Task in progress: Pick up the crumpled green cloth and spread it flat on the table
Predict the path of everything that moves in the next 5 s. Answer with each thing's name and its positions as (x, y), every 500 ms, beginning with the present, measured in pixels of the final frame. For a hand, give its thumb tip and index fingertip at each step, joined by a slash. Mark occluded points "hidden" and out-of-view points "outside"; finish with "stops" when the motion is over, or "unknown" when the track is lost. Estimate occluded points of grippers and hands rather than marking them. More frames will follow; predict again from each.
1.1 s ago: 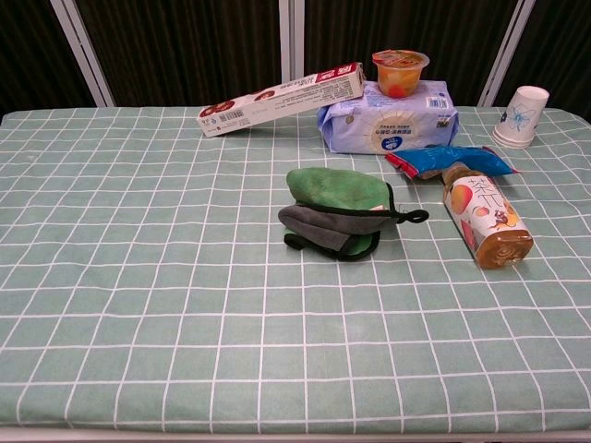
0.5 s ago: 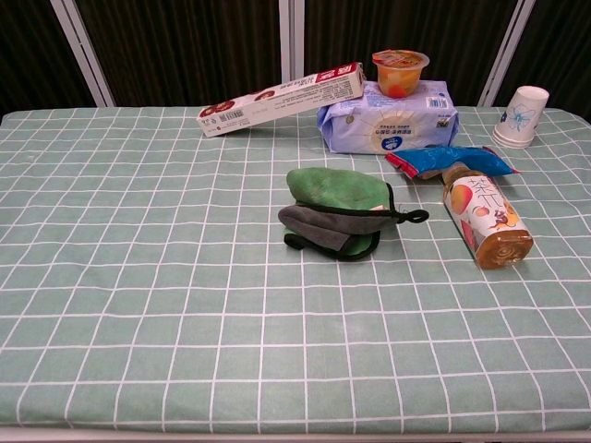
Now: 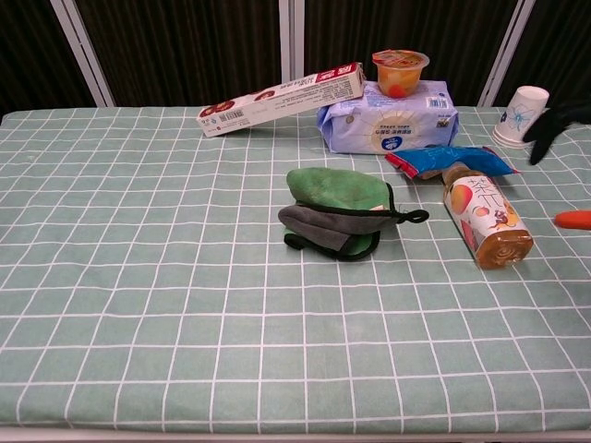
green and grey cloth: (339, 212) (339, 212) (340, 212) (333, 209) (303, 168) (245, 150) (221, 120) (218, 146) (220, 148) (217, 137) (205, 96)
left robot hand: outside outside outside outside (20, 153)/(2, 116) (124, 144)/(132, 110) (149, 156)/(154, 127) (155, 197)/(155, 164) (155, 199)/(153, 168) (131, 163)/(131, 136) (109, 113)/(107, 85)
right robot hand: (556, 220)/(533, 162) (397, 224)/(383, 188) (372, 232)/(368, 215) (367, 188)/(361, 174) (297, 80)/(289, 65) (240, 29)/(235, 14) outside (213, 42)/(205, 30) (222, 46)/(213, 33) (247, 40)/(240, 25) (273, 30)/(270, 14)

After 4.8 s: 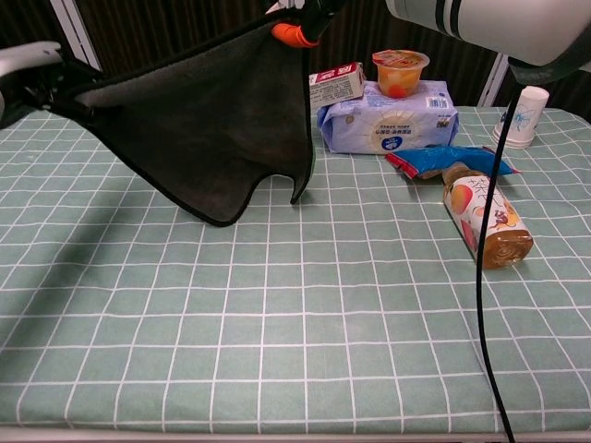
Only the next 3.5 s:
green and grey cloth: (211, 118) (196, 63) (196, 141) (201, 201) (214, 235) (224, 259) (225, 264) (225, 264)
left robot hand: (109, 113)/(107, 85) outside (70, 157)/(79, 129) (81, 201)/(88, 172) (84, 278)/(127, 218) (71, 265)/(123, 188) outside outside
right robot hand: (273, 30)/(270, 14) outside (296, 133)/(287, 115) (304, 185)/(295, 170) (323, 253)/(315, 239) (348, 291)/(307, 209) (452, 192)/(417, 134) outside

